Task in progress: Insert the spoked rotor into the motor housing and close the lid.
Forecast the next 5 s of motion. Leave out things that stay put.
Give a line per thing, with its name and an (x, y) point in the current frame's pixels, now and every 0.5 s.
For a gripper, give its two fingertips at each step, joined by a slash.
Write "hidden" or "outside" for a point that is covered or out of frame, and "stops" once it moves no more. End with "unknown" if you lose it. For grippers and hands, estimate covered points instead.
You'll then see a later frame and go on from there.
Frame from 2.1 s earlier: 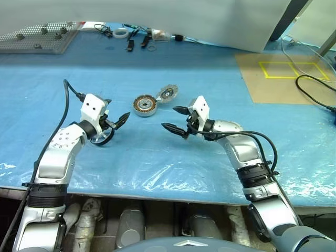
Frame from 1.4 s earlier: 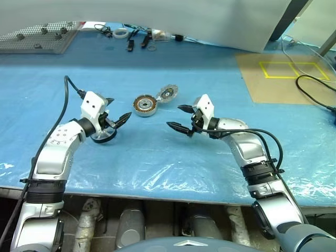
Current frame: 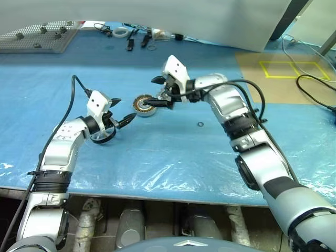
motor housing with copper coils: (145, 106) (143, 105) (141, 105) (140, 105) (140, 105) (140, 107) (142, 109) (139, 120) (139, 123) stops
round silver motor lid: (167, 93) hidden (163, 92) (163, 92) (163, 92) (162, 92) hidden (161, 104) (160, 103) hidden (159, 104)
left gripper: (121, 100)/(136, 113) (117, 105)/(134, 118) (114, 111)/(132, 123) (112, 115)/(131, 127) (111, 118)/(131, 129) (111, 117)/(131, 128) (113, 115)/(132, 126) (114, 113)/(133, 125) (116, 113)/(134, 124) (116, 116)/(134, 128) (105, 125)/(124, 138)
right gripper: (151, 81)/(143, 102) (143, 88)/(139, 106) (136, 99)/(136, 116) (132, 105)/(133, 122) (133, 107)/(134, 122) (138, 108)/(138, 118) (140, 111)/(140, 120) (142, 120)/(144, 130) (142, 123)/(145, 133) (135, 121)/(138, 129) (138, 122)/(143, 134)

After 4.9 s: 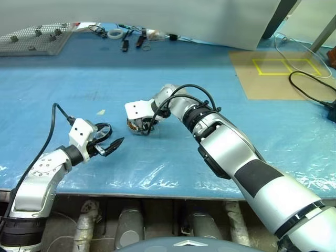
motor housing with copper coils: (139, 123) (139, 123) (139, 123) (139, 123) (145, 128) (154, 134) (157, 136) (160, 140) stops
round silver motor lid: (159, 104) (159, 104) (159, 104) (159, 104) (161, 107) (163, 109) (159, 108) (159, 111) stops
left gripper: (105, 125)/(124, 138) (103, 126)/(121, 140) (109, 127)/(126, 142) (110, 126)/(127, 141) (115, 131)/(130, 147) (120, 137)/(133, 154) (125, 134)/(136, 153) (126, 134)/(138, 152) (127, 134)/(139, 152) (129, 132)/(141, 150) (133, 127)/(144, 146)
right gripper: (139, 122)/(143, 132) (138, 123)/(142, 139) (141, 124)/(146, 138) (140, 124)/(144, 135) (148, 128)/(154, 137) (158, 132)/(166, 141) (159, 134)/(169, 141) (162, 138)/(172, 143) (161, 138)/(174, 143) (162, 122)/(177, 133) (172, 102)/(180, 120)

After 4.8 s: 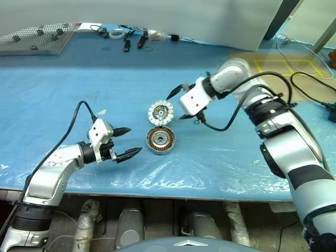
small dark ring washer: (196, 122) (198, 123) (199, 123) (199, 123) (199, 123) (199, 124) (193, 125) (178, 131) (163, 137) (160, 138) (160, 139)
left gripper: (131, 130)/(142, 148) (136, 124)/(146, 143) (141, 119)/(151, 137) (141, 120)/(150, 139) (141, 122)/(150, 140) (141, 121)/(151, 139) (141, 121)/(151, 139) (142, 126)/(151, 145) (144, 130)/(152, 151) (142, 133)/(153, 153) (141, 135)/(153, 153)
right gripper: (166, 99)/(179, 118) (181, 107)/(181, 123) (196, 114)/(183, 127) (203, 118)/(188, 126) (200, 121)/(186, 127) (197, 123)/(193, 125) (194, 123)/(191, 125) (178, 128)/(176, 132) (163, 134)/(162, 138) (160, 135)/(159, 140) (160, 136)/(159, 140)

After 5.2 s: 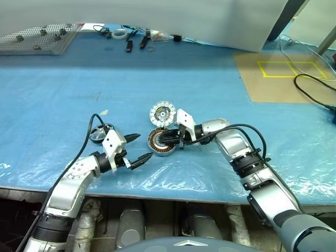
right gripper: (160, 137)/(159, 141) (159, 137)/(159, 142) (160, 137)/(160, 142) (161, 137)/(161, 142) (160, 137)/(161, 142) (160, 136)/(161, 142) (161, 133)/(160, 144) (158, 129)/(158, 137) (158, 136)/(158, 139) (156, 137)/(157, 140) (157, 140)/(157, 143)

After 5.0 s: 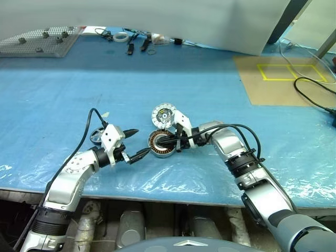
left gripper: (139, 130)/(151, 148) (139, 130)/(151, 148) (138, 130)/(150, 148) (127, 125)/(140, 142) (111, 117)/(124, 133) (108, 115)/(114, 131) (105, 113)/(104, 130) (102, 127)/(100, 139) (104, 122)/(104, 133) (105, 126)/(105, 137) (106, 129)/(105, 139)
right gripper: (157, 140)/(157, 143) (157, 136)/(157, 139) (157, 136)/(158, 139) (159, 131)/(159, 134) (163, 125)/(162, 127) (168, 131)/(167, 134) (173, 137)/(173, 140) (172, 135)/(172, 138) (171, 136)/(171, 139) stops

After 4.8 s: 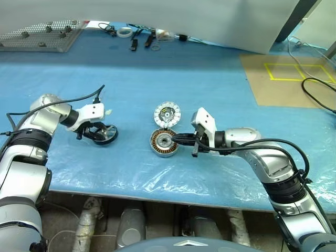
spoked rotor with black rim: (105, 135) (105, 135) (113, 131) (127, 127) (147, 124) (158, 129) (161, 133) (162, 135) (162, 136) (162, 137) (164, 139)
left gripper: (106, 128)/(105, 139) (107, 130)/(106, 139) (113, 126)/(113, 136) (126, 121)/(126, 131) (145, 118)/(144, 129) (156, 123)/(155, 133) (160, 127)/(158, 136) (161, 129)/(160, 139) (160, 130)/(159, 139) (160, 127)/(159, 139) (162, 122)/(160, 139)
right gripper: (171, 137)/(171, 140) (172, 139)/(172, 142) (172, 139)/(172, 142) (175, 136)/(175, 139) (182, 134)/(182, 136) (182, 136)/(182, 139) (182, 138)/(182, 141) (186, 139)/(186, 142) (184, 135)/(183, 137) (181, 132)/(181, 135) (182, 133)/(181, 135)

